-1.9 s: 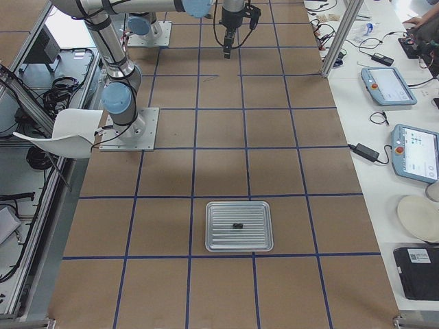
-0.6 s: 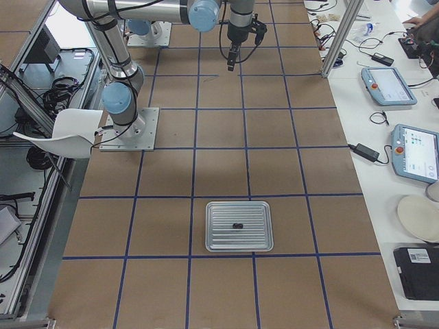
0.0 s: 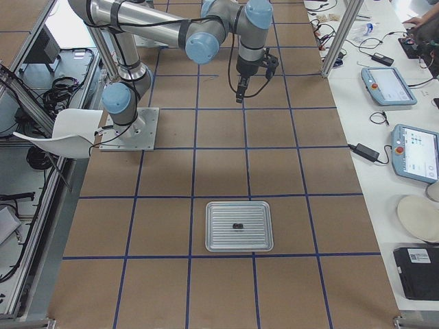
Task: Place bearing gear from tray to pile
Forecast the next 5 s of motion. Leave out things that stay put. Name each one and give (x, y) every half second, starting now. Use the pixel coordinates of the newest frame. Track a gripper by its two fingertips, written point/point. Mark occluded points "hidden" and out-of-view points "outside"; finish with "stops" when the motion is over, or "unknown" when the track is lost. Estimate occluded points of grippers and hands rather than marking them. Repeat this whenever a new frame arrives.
small black bearing gear: (240, 225) (240, 225) (240, 225) hidden hidden hidden hidden hidden hidden hidden (260, 196)
robot's right gripper: (244, 86)/(239, 102) (249, 121)/(242, 138) (246, 152)/(239, 170) (243, 182)/(237, 203) (245, 206)/(241, 227) (245, 214)/(242, 232) (244, 216)/(240, 233) (243, 217)/(240, 233) (242, 221)/(240, 230) (242, 223)/(241, 228) (248, 209)/(247, 215)

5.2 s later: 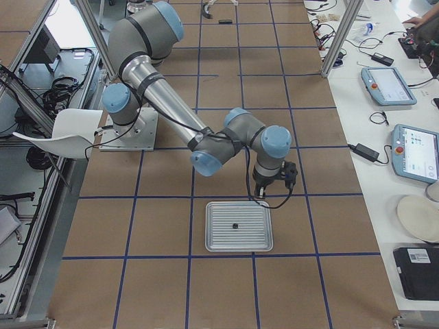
small black bearing gear: (260, 196) (262, 149) (263, 102) (255, 86) (245, 77) (236, 69) (229, 72) (229, 72) hidden hidden (228, 72)
robot's left gripper: outside outside outside outside outside outside (249, 1)/(252, 9) (245, 28)/(249, 36) (236, 51)/(240, 60) (230, 62)/(233, 72) (228, 66)/(230, 76)
robot's right gripper: (258, 190)/(258, 195) (273, 138)/(273, 143) (265, 95)/(265, 99) (249, 74)/(249, 77) (239, 67)/(240, 70) (234, 68)/(234, 70) (229, 68)/(230, 74) (238, 66)/(238, 77) (248, 90)/(247, 104) (245, 127)/(244, 144) (236, 156)/(235, 175)

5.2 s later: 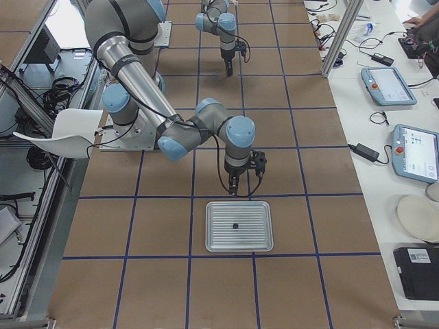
small black bearing gear: (228, 72) (236, 58) (242, 44) (238, 23) (233, 6) (231, 10) (228, 15) (227, 16) (227, 16) (227, 16) hidden
small black bearing gear: (235, 225) hidden hidden hidden hidden hidden (237, 230) (239, 202) (242, 161) (245, 120) (240, 104)
robot's left gripper: (228, 69)/(230, 76) (232, 67)/(232, 71) (243, 40)/(243, 44) (242, 13)/(242, 16) (231, 4)/(231, 7) (228, 11)/(229, 13) (227, 10)/(229, 15) outside/(232, 2) outside outside outside
robot's right gripper: (234, 173)/(233, 192) (234, 199)/(234, 219) (234, 214)/(234, 235) (234, 216)/(234, 233) (234, 218)/(234, 233) (233, 222)/(233, 229) (234, 222)/(234, 228) (247, 189)/(247, 194) (254, 148)/(254, 152) (245, 116)/(245, 120) (238, 93)/(237, 96)

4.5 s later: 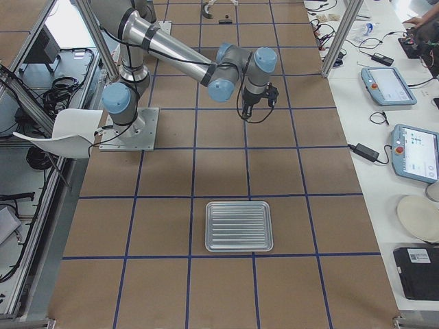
small black bearing gear: (246, 117) (239, 103) (233, 88) (227, 74) (227, 73) (227, 73) hidden hidden hidden hidden (228, 74)
robot's left gripper: outside outside outside outside outside/(235, 1) (233, 3)/(235, 12) (230, 32)/(233, 41) (226, 60)/(228, 70) (227, 71)/(228, 81) (229, 76)/(229, 80) (231, 70)/(231, 74)
robot's right gripper: (244, 114)/(244, 118) (237, 91)/(237, 94) (230, 74)/(230, 77) (227, 71)/(226, 74) (227, 71)/(225, 76) (233, 66)/(230, 77) (241, 73)/(238, 85) (235, 76)/(231, 90) (234, 59)/(229, 74) (238, 53)/(234, 68) (239, 54)/(235, 68)

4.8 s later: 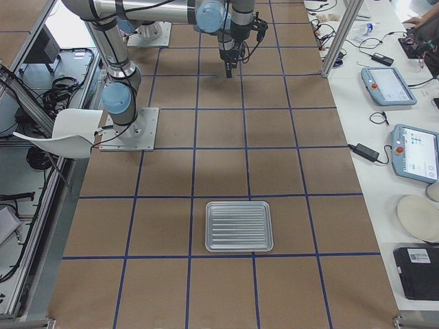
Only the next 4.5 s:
robot's left gripper: (230, 74)/(230, 77) (233, 56)/(234, 59) (240, 24)/(241, 28) (235, 6)/(235, 8) (231, 7)/(232, 10) (227, 10)/(228, 13) outside/(233, 7) outside outside outside
robot's right gripper: (238, 53)/(234, 67) (242, 55)/(239, 68) (239, 49)/(236, 62) (229, 48)/(225, 62) (229, 47)/(225, 61) (231, 47)/(227, 61) (230, 47)/(226, 61) stops

